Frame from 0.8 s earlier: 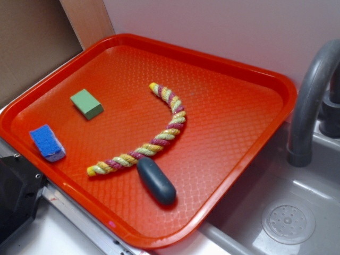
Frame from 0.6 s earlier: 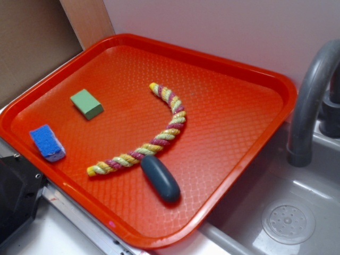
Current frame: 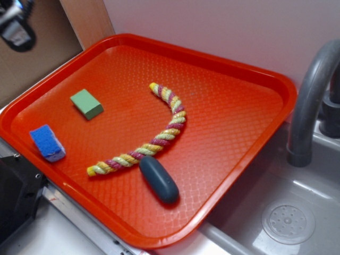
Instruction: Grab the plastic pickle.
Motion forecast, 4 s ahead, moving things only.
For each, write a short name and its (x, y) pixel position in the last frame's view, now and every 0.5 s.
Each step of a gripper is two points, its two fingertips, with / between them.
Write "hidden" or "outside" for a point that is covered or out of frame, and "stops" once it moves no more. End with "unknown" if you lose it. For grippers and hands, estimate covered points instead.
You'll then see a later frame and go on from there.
dark green plastic pickle: (159, 180) (161, 178) (161, 178) (161, 178) (163, 178) (166, 178) (151, 156) (108, 98) (66, 41)
robot's right gripper: (30, 14)/(39, 38) (131, 52)/(117, 87) (166, 121)/(125, 153) (177, 156)/(129, 171) (186, 173)/(137, 189) (190, 178)/(152, 193) (188, 180)/(156, 194) (151, 120)/(123, 142) (78, 37)/(62, 58)

